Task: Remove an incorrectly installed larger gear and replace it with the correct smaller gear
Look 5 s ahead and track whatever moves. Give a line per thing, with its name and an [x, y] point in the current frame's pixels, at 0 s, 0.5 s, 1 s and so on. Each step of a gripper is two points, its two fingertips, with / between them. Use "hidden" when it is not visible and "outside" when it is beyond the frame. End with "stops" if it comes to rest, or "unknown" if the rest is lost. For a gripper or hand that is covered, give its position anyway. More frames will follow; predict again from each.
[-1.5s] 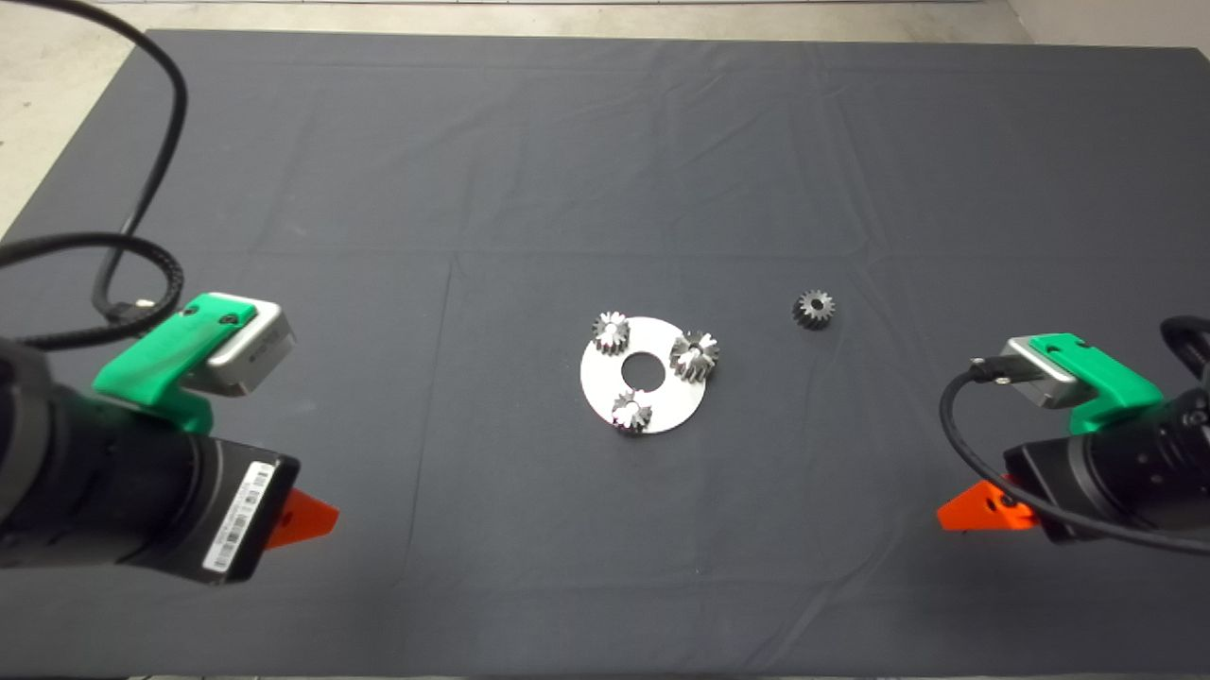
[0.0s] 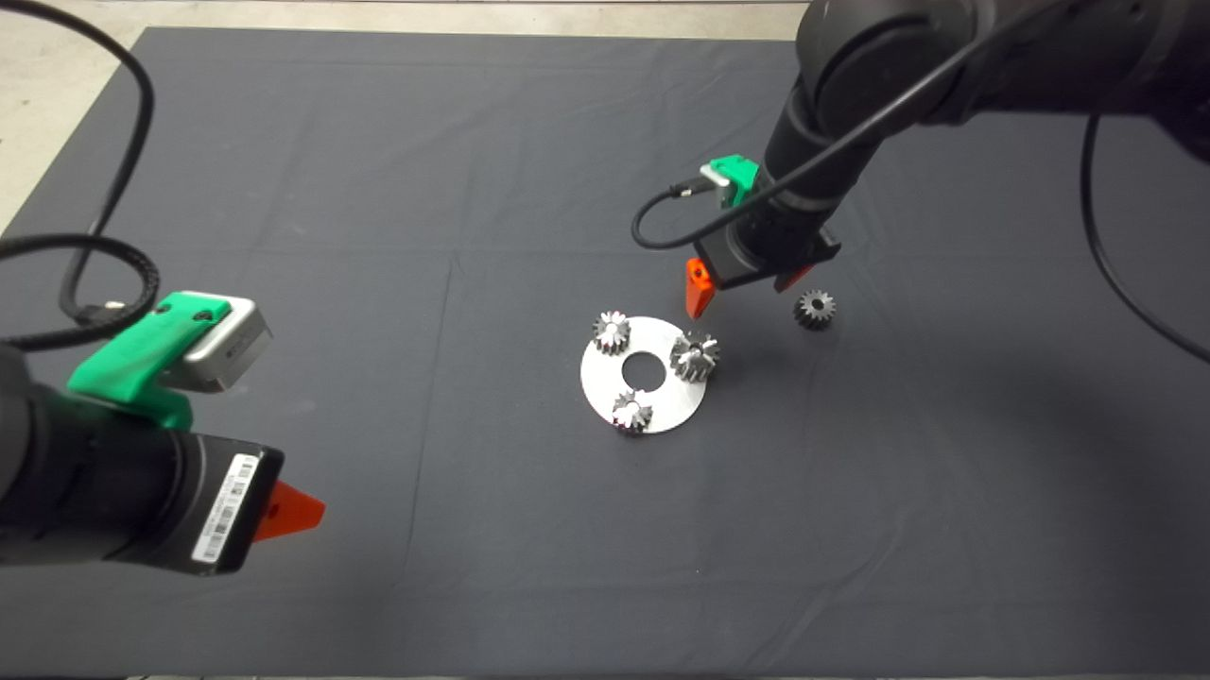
robot's right gripper: [712, 322]/[787, 299] [704, 344]/[777, 322] [674, 353]/[745, 329] [668, 356]/[737, 333] [667, 364]/[736, 341] [669, 373]/[737, 350] [671, 371]/[739, 349] [669, 370]/[742, 347] [669, 370]/[737, 348] [675, 372]/[731, 354] [677, 371]/[724, 356]

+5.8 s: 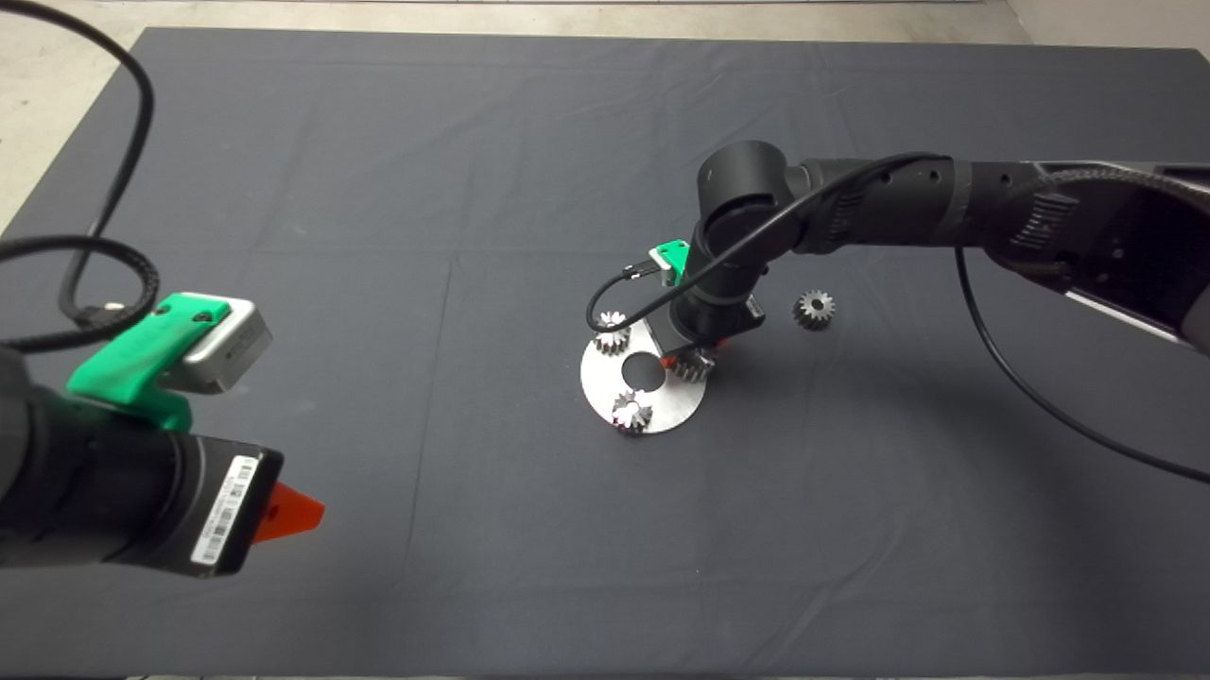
large metal gear: [694, 357] [692, 346] [698, 313] [754, 287] [808, 291] [788, 306] [794, 337] [836, 378] [878, 387] [893, 403] [909, 431]
robot's left gripper: [216, 488]/[309, 501] [216, 488]/[309, 501] [219, 484]/[312, 498] [220, 484]/[312, 497] [229, 478]/[321, 492] [231, 477]/[322, 492] stops
robot's right gripper: [681, 369]/[718, 356] [683, 365]/[718, 354] [684, 307]/[719, 296] [757, 291]/[793, 285] [789, 306]/[825, 301] [780, 315]/[816, 309] [749, 361]/[786, 350] [827, 390]/[868, 382] [862, 402]/[904, 395] [871, 408]/[914, 401] [893, 443]/[937, 438]

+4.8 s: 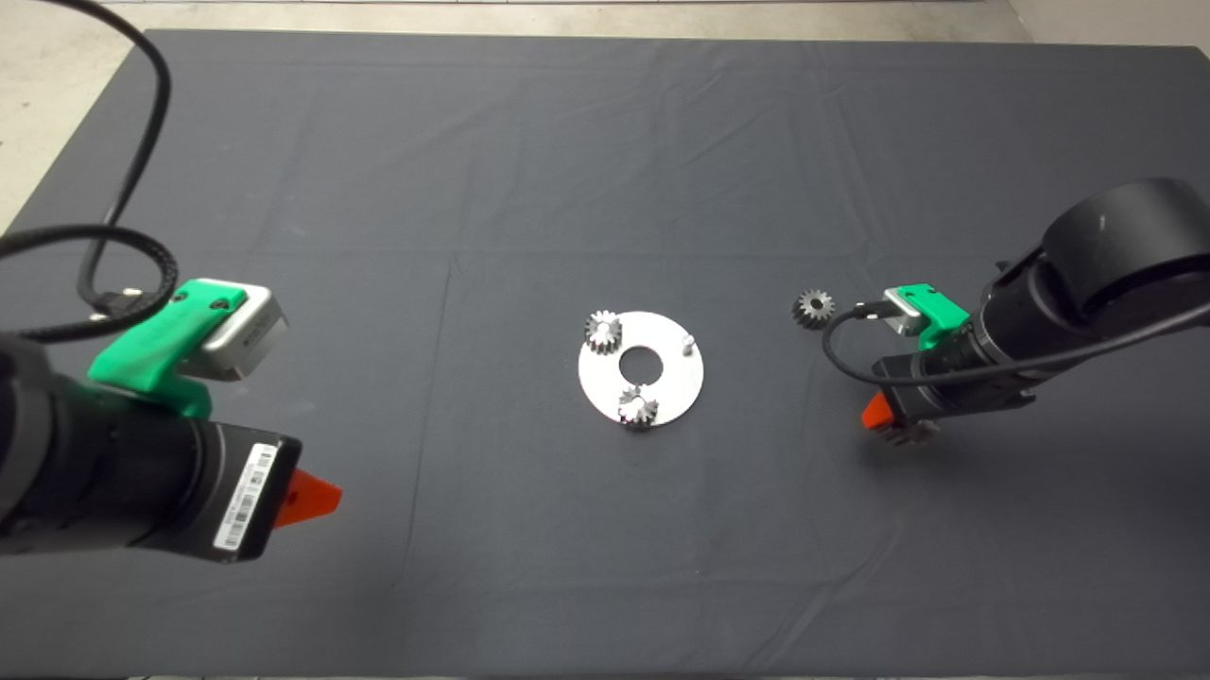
large metal gear: [907, 421] [911, 446] [903, 452] stops
robot's left gripper: [236, 470]/[327, 484] [236, 470]/[327, 484] [236, 471]/[327, 484] [236, 472]/[327, 485] [239, 472]/[329, 485] [240, 472]/[330, 486] [247, 472]/[337, 486] [247, 471]/[338, 485] [256, 471]/[346, 487] [273, 470]/[363, 488] [274, 469]/[364, 486]
robot's right gripper: [890, 431]/[934, 426] [898, 465]/[942, 459] [896, 462]/[943, 456] [888, 459]/[948, 450] [865, 341]/[938, 326] [833, 298]/[903, 286] [789, 261]/[856, 256] [774, 283]/[841, 282] [797, 332]/[862, 333] [807, 332]/[872, 333] [806, 328]/[870, 326]

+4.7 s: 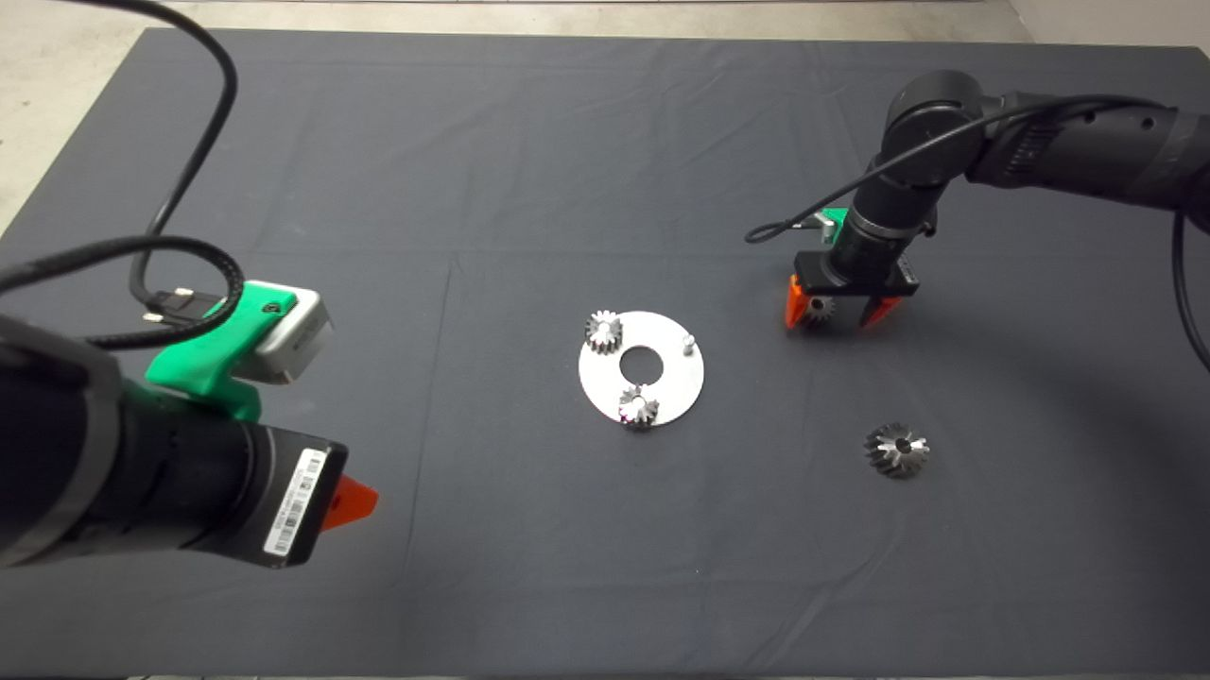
robot's right gripper: [808, 332]/[872, 332] [807, 328]/[870, 324] [807, 328]/[870, 323] [794, 326]/[852, 319] [789, 327]/[837, 321] [785, 331]/[833, 324] [795, 331]/[835, 327] [802, 334]/[842, 331] [801, 334]/[847, 331] stops

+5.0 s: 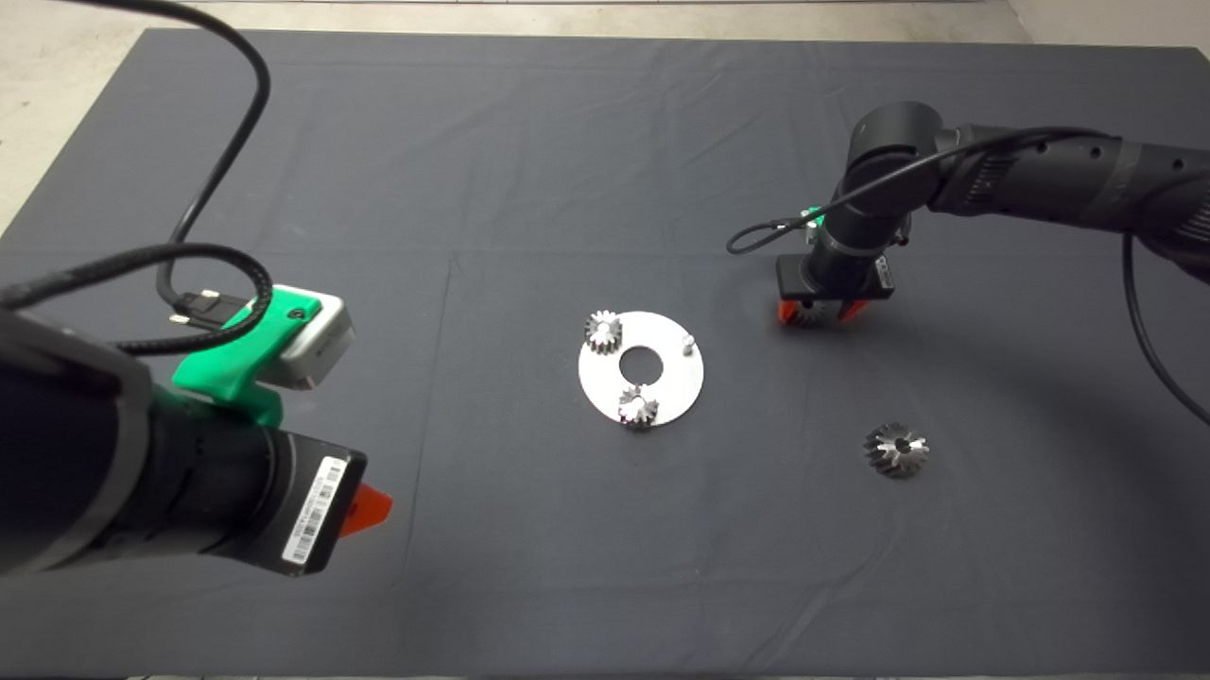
small metal gear: [805, 310] [805, 306] [805, 306] [805, 306] [804, 305] [801, 298] [815, 277] [843, 248] [843, 274] [800, 278] [759, 299]
robot's right gripper: [800, 322]/[850, 322] [792, 314]/[842, 313] [792, 313]/[841, 313] [794, 313]/[832, 313] [796, 313]/[830, 313] [797, 312]/[828, 311] [794, 278]/[825, 278] [841, 217]/[876, 216] [843, 281]/[878, 278] [786, 288]/[819, 287] [748, 307]/[780, 305]

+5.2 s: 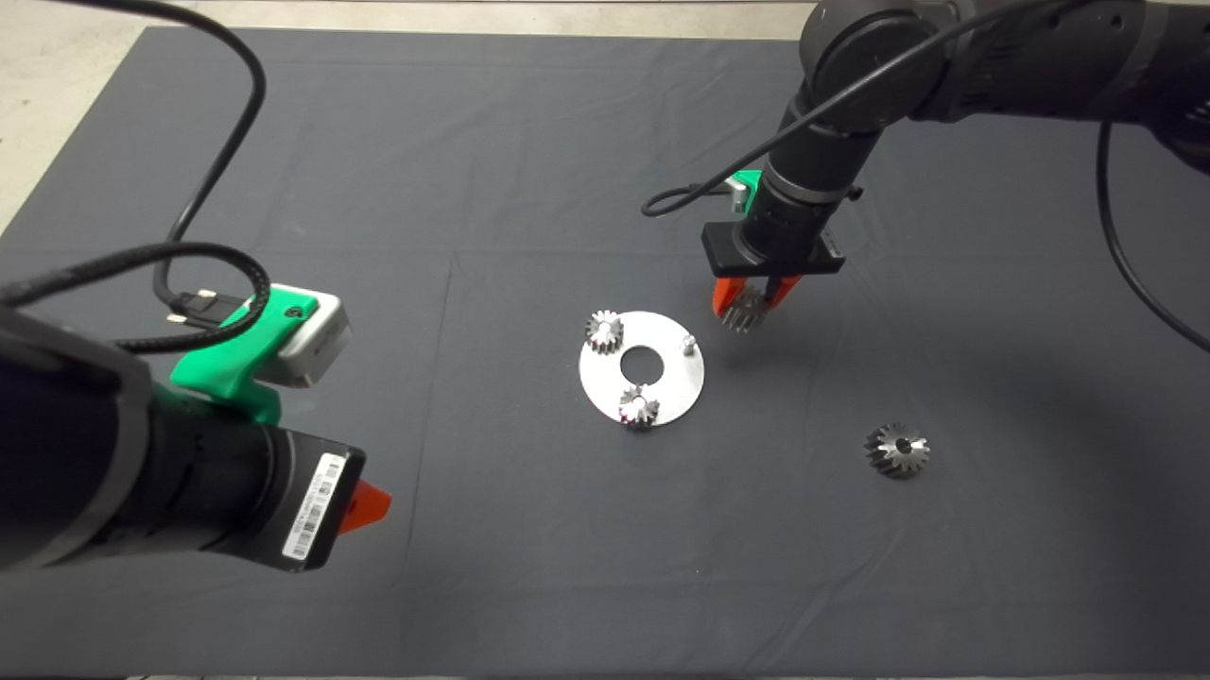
small metal gear: [743, 310] [735, 313] [709, 309] [697, 322] [696, 328] [699, 326] [700, 322] [698, 323] [694, 328] [689, 333] [686, 334]
robot's right gripper: [741, 319]/[772, 317] [735, 328]/[765, 327] [711, 313]/[740, 310] [691, 321]/[720, 316] [694, 339]/[722, 334] [694, 333]/[722, 329] [696, 326]/[724, 321] [694, 333]/[722, 329] [693, 344]/[720, 339] [688, 338]/[716, 334] [681, 338]/[708, 333]

